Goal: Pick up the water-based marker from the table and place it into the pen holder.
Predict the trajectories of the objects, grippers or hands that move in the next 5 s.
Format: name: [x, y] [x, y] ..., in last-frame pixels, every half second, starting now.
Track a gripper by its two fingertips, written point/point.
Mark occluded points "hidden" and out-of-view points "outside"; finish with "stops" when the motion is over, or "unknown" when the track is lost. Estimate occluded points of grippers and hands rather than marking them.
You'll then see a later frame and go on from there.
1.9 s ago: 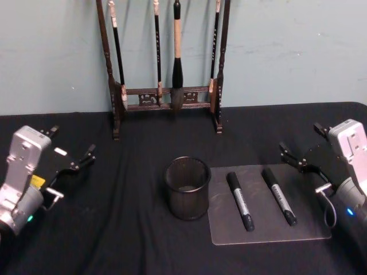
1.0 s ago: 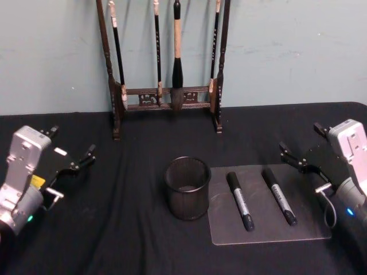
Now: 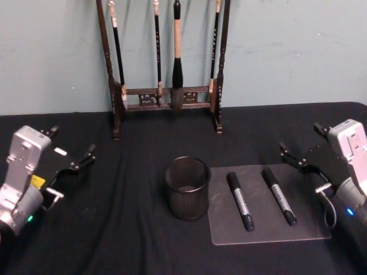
robot's right gripper: [284, 145]/[316, 127] [284, 145]/[316, 127] [288, 149]/[321, 132] [284, 160]/[315, 145] [268, 174]/[297, 158] [261, 183]/[289, 167] [260, 185]/[287, 169] [261, 188]/[288, 172] [261, 188]/[288, 173] [265, 185]/[283, 175] [271, 182]/[278, 178]

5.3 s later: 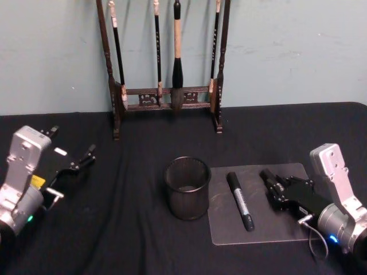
black marker with white label: [282, 194] [283, 188] [283, 178] [276, 170] [265, 162] [246, 155] [222, 150] [198, 145] [188, 143] [177, 141] [180, 168]
robot's right gripper: [271, 182]/[278, 178] [270, 174]/[277, 171] [271, 166]/[277, 163] [266, 159]/[272, 154] [252, 150]/[258, 144] [232, 145]/[239, 139] [210, 138]/[216, 133] [184, 135]/[190, 129] [167, 131]/[173, 125] [163, 131]/[169, 125] [158, 135]/[174, 120]

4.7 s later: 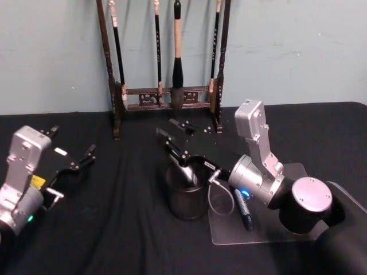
black marker with white label: [178, 159] [181, 173] [182, 182] stops
robot's right gripper: [162, 132]/[171, 124] [156, 138]/[177, 118] [154, 141]/[179, 116] [169, 138]/[195, 115] [193, 137]/[222, 116] [217, 142]/[248, 124] [226, 156]/[257, 140] [224, 173]/[254, 157] [224, 183]/[252, 167] [223, 189]/[250, 174] [223, 192]/[251, 176]

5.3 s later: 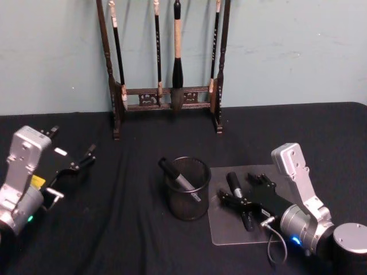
black marker with white label: [240, 201] [240, 201] [240, 201] [240, 201] [241, 201] [243, 199] [243, 191] [241, 181] [237, 171] [230, 159] [215, 150]
robot's right gripper: [223, 192]/[250, 176] [223, 193]/[250, 177] [222, 195]/[249, 178] [225, 193]/[247, 180] [232, 189]/[241, 184] [233, 189]/[240, 184] [232, 182]/[239, 178] [229, 171]/[236, 166] [227, 160]/[234, 155] [217, 148]/[224, 143] [200, 136]/[207, 131]

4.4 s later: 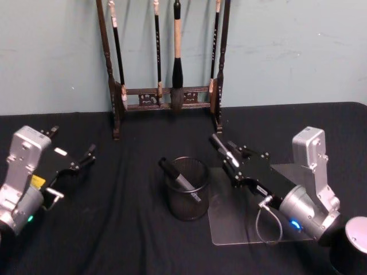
black marker with white label: [233, 161] [218, 151] [202, 142] [189, 140] [178, 143] [179, 158] [180, 173] [181, 184] stops
robot's right gripper: [221, 151]/[228, 146] [204, 138]/[211, 133] [189, 130]/[196, 125] [175, 131]/[182, 125] [166, 135]/[172, 129] [162, 136]/[169, 130] [160, 137]/[170, 128] [154, 143]/[176, 122] [152, 145]/[179, 121] [165, 142]/[193, 120] [189, 138]/[219, 120]

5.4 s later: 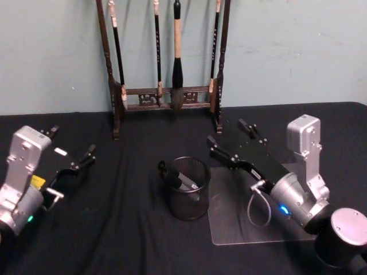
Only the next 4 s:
robot's right gripper: [211, 139]/[240, 123] [225, 149]/[255, 134] [227, 154]/[256, 139] stops

